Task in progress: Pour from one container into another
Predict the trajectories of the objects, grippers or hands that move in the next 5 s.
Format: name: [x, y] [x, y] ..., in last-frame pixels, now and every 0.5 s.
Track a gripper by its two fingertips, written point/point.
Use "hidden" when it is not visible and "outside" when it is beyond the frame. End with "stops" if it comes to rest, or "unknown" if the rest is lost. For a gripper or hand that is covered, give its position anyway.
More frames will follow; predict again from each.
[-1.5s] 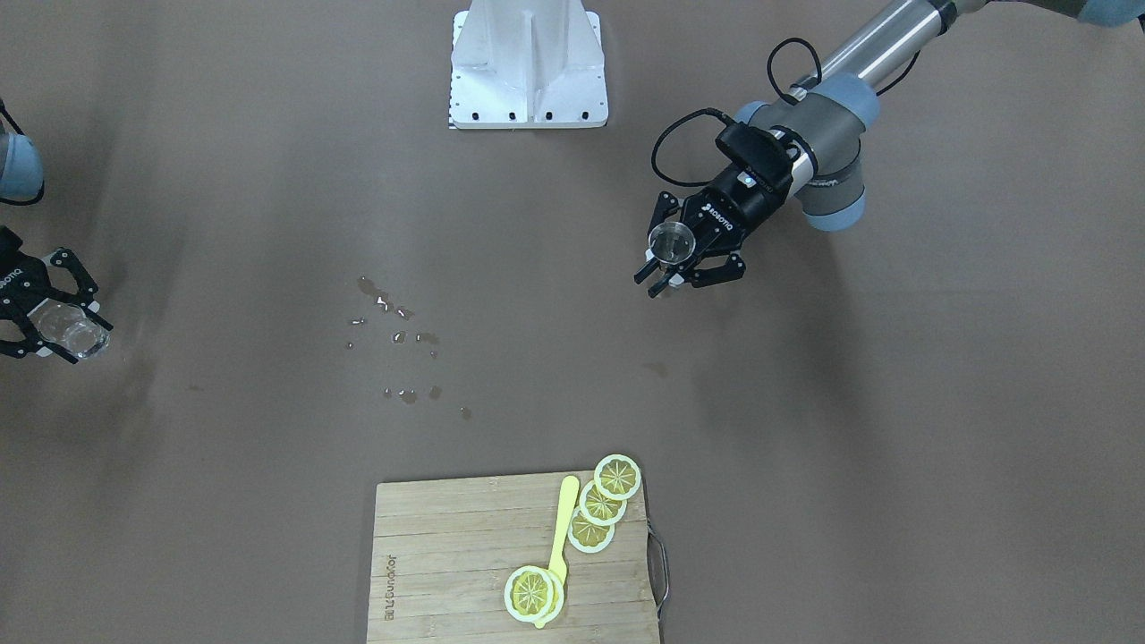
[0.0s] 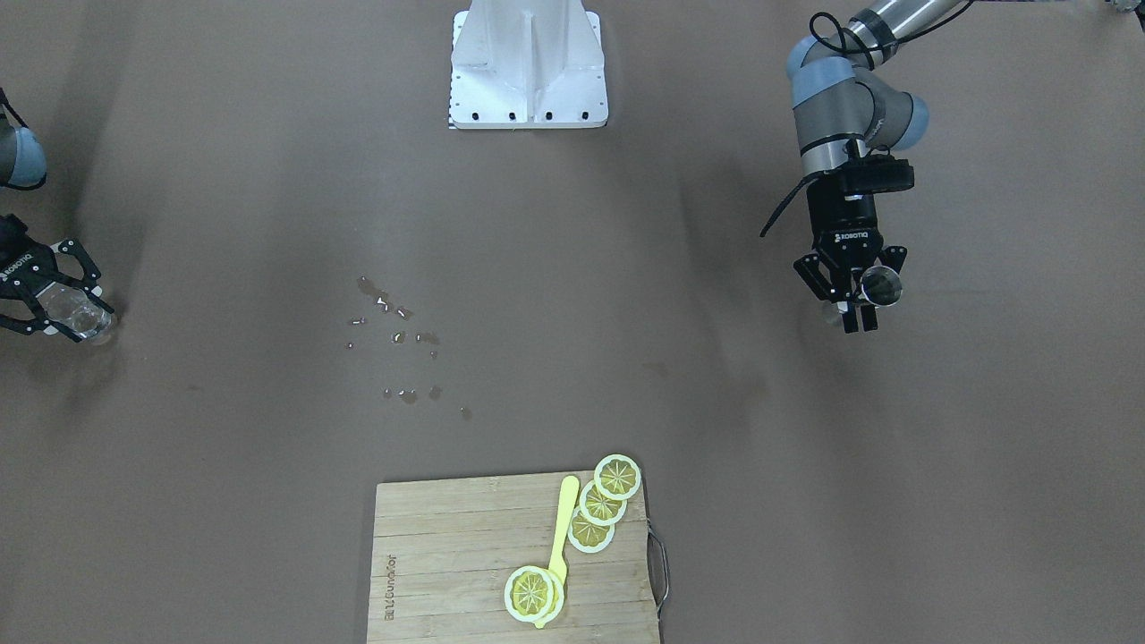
steel jigger: [864, 295] [864, 300] [857, 309] [844, 321] [834, 331] stops
robot's left gripper: [868, 333]/[853, 334] [879, 334]/[865, 337] [858, 348]/[845, 351] [858, 352]/[841, 357] [858, 354]/[833, 361] [860, 353]/[829, 361] [867, 347]/[821, 360] [873, 338]/[813, 355] [884, 325]/[822, 341] [898, 306]/[832, 321] [893, 308]/[820, 319]
robot's right gripper: [108, 315]/[79, 339] [103, 313]/[75, 337] [105, 312]/[76, 337] [116, 296]/[63, 342] [115, 287]/[65, 335] [92, 277]/[41, 326] [41, 253]/outside outside outside outside outside

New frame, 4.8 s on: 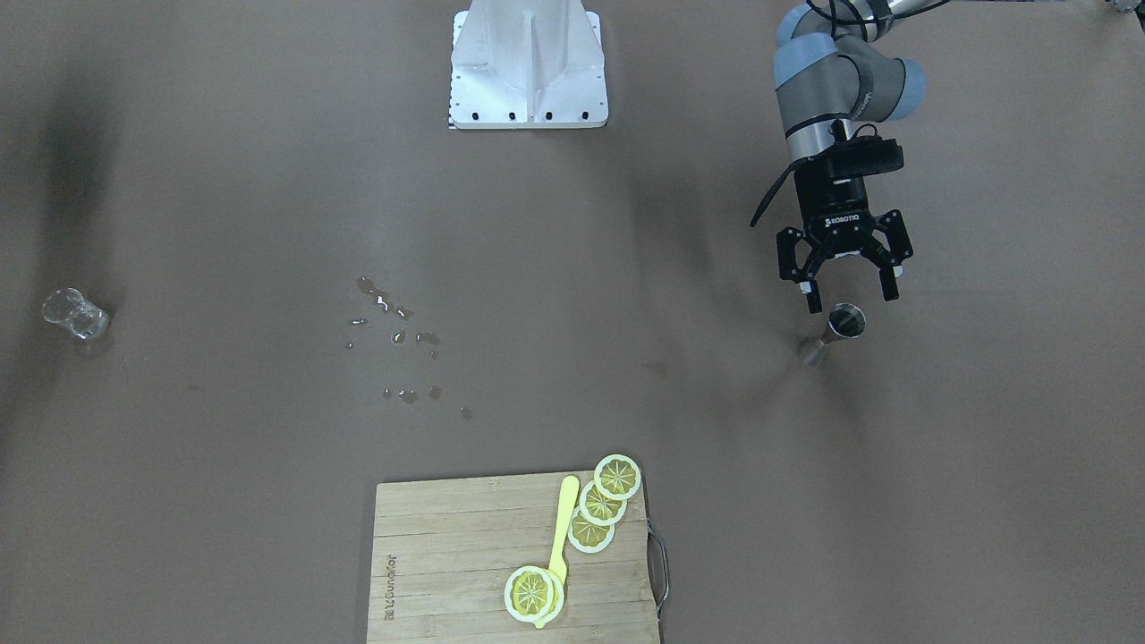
robot's left gripper: [891, 303]/[820, 315] [891, 329]/[811, 334] [885, 358]/[799, 351] [948, 365]/[861, 344] [1035, 349]/[944, 326] [1095, 334]/[1001, 316] [1142, 302]/[1053, 289] outside/[1140, 225] outside stops

